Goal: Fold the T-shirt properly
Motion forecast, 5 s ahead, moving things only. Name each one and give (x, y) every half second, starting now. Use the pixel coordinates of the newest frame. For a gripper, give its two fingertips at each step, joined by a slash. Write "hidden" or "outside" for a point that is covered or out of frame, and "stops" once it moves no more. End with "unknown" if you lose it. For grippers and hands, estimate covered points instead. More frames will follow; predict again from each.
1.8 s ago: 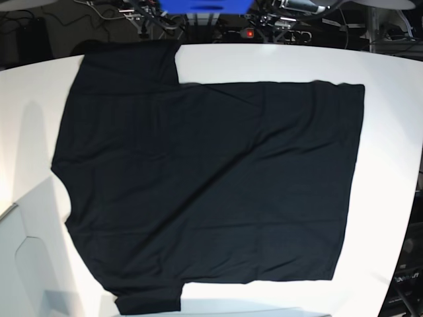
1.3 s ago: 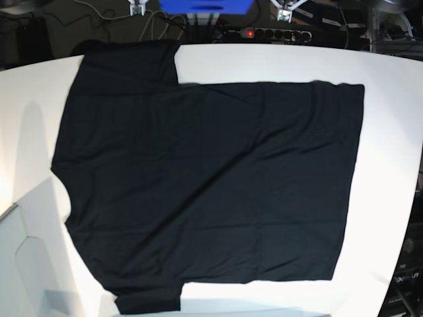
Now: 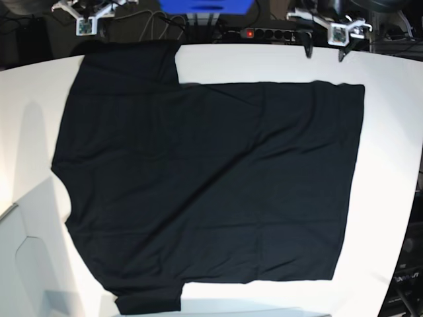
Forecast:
robot's left gripper: (335, 57)/(308, 53) (370, 82)/(348, 87) (374, 88)/(354, 94) (371, 84)/(352, 91) (362, 86)/(360, 87) (356, 89)/(356, 89) (357, 85)/(356, 86) (357, 86)/(356, 86) (357, 86)/(356, 86) (361, 92)/(360, 92) (374, 91)/(373, 91)
robot's right gripper: (106, 36)/(95, 37) (100, 52)/(79, 52) (96, 54)/(76, 54) (96, 54)/(76, 54) (96, 54)/(76, 54) (99, 54)/(75, 53) (102, 69)/(77, 67) (96, 72)/(72, 69) (104, 70)/(100, 70) (80, 76)/(78, 76) (76, 88)/(74, 88)

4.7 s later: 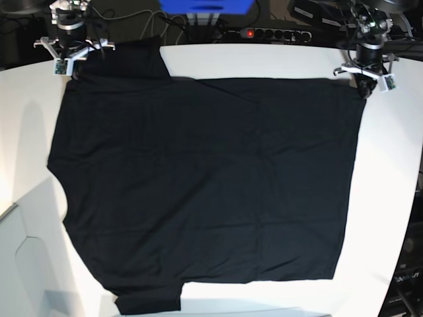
black T-shirt: (196, 174) (197, 180) (199, 191) (201, 208) stops
robot's left gripper: (362, 93)/(361, 93) (376, 97)/(375, 97) (380, 119)/(379, 119) (380, 160)/(379, 161) (374, 174)/(373, 174) (369, 174)/(368, 174) (372, 181)/(371, 181) (365, 179)/(364, 179) (370, 184)/(355, 189) (371, 154)/(356, 160) (362, 155)/(351, 159)
robot's right gripper: (79, 78)/(77, 78) (74, 100)/(73, 100) (70, 127)/(68, 127) (71, 164)/(70, 164) (76, 183)/(75, 183) (93, 198)/(92, 198) (93, 205)/(91, 204) (94, 209)/(93, 209) (102, 209)/(86, 208) (96, 198)/(73, 199) (65, 178)/(43, 176)

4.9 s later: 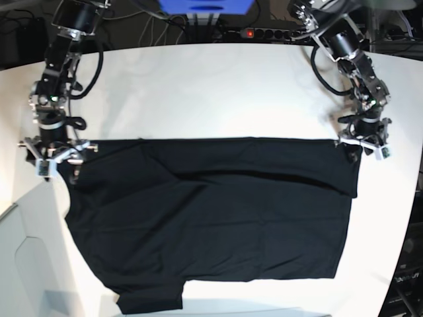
black T-shirt: (201, 211) (201, 211) (204, 213) (207, 214) (208, 213) (208, 214) (207, 204) (204, 173) (204, 156) (205, 149) (205, 144)
robot's left gripper: (364, 154)/(349, 160) (357, 154)/(356, 155) (358, 152)/(357, 152) (365, 145)/(364, 146) (378, 172)/(376, 172) (378, 139)/(377, 140) (382, 144)/(381, 145) (374, 101)/(373, 102) (373, 88)/(372, 88) (372, 80)/(371, 80) (370, 70)/(368, 71)
robot's right gripper: (76, 182)/(52, 181) (72, 161)/(51, 157) (65, 156)/(62, 156) (52, 164)/(50, 164) (51, 205)/(48, 205) (51, 178)/(48, 178) (52, 171)/(49, 171) (56, 125)/(54, 125) (56, 96)/(54, 96) (59, 87)/(56, 86) (64, 78)/(62, 78)

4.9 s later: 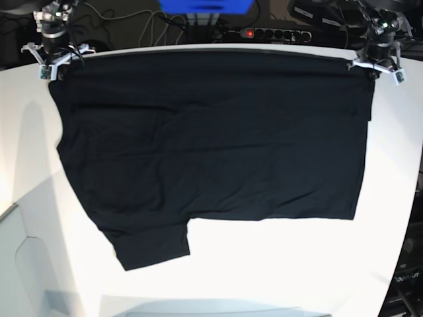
robot's left gripper: (370, 72)/(369, 73) (370, 70)/(369, 71) (366, 71)/(358, 72) (385, 64)/(364, 70) (393, 98)/(372, 105) (382, 162)/(360, 168) (371, 196)/(350, 199) (361, 206)/(342, 211) (361, 205)/(341, 211) (360, 200)/(341, 206) (351, 202)/(350, 202)
robot's right gripper: (64, 78)/(62, 78) (64, 83)/(61, 83) (68, 90)/(52, 89) (57, 102)/(41, 99) (65, 144)/(46, 141) (98, 213)/(79, 212) (98, 222)/(81, 218) (96, 217)/(85, 215) (94, 215)/(88, 214) (94, 214)/(89, 213) (98, 214)/(97, 214)

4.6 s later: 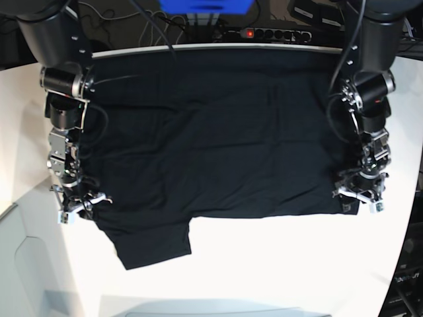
black T-shirt: (206, 142) (206, 141) (206, 140) (207, 137) (209, 130) (210, 120) (211, 109) (209, 106) (207, 105) (206, 107) (205, 119)
robot's left gripper: (359, 200)/(342, 206) (351, 202)/(350, 202) (353, 201)/(352, 201) (359, 202)/(358, 202) (372, 186)/(371, 186) (375, 168)/(374, 169) (386, 139)/(385, 139) (384, 130)/(383, 131) (382, 124)/(381, 124) (368, 106)/(367, 106) (358, 138)/(357, 138)
robot's right gripper: (94, 214)/(89, 213) (98, 214)/(97, 214) (99, 212)/(98, 213) (93, 213)/(91, 213) (79, 199)/(78, 199) (77, 181)/(75, 181) (77, 169)/(75, 169) (89, 151)/(87, 151) (92, 140)/(90, 140) (89, 140)/(87, 141) (77, 149)/(76, 149)

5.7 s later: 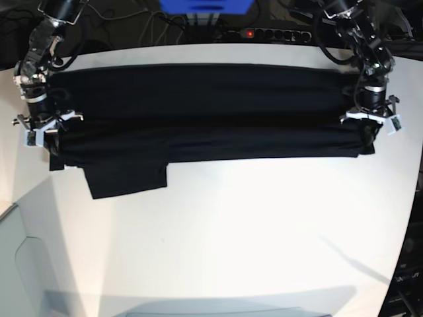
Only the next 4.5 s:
black T-shirt: (198, 118) (198, 117) (199, 117) (200, 117) (200, 117) (200, 116) (202, 114) (206, 113) stops
robot's left gripper: (368, 142)/(367, 143) (359, 129)/(358, 130) (361, 132)/(351, 137) (362, 131)/(349, 138) stops
robot's right gripper: (59, 156)/(57, 156) (64, 143)/(62, 143) (59, 153)/(44, 153) (91, 189)/(72, 191) (106, 196)/(89, 198) (96, 195)/(95, 195) (90, 178)/(89, 178) (68, 125)/(67, 126) (70, 107)/(69, 107) (71, 99)/(69, 99)

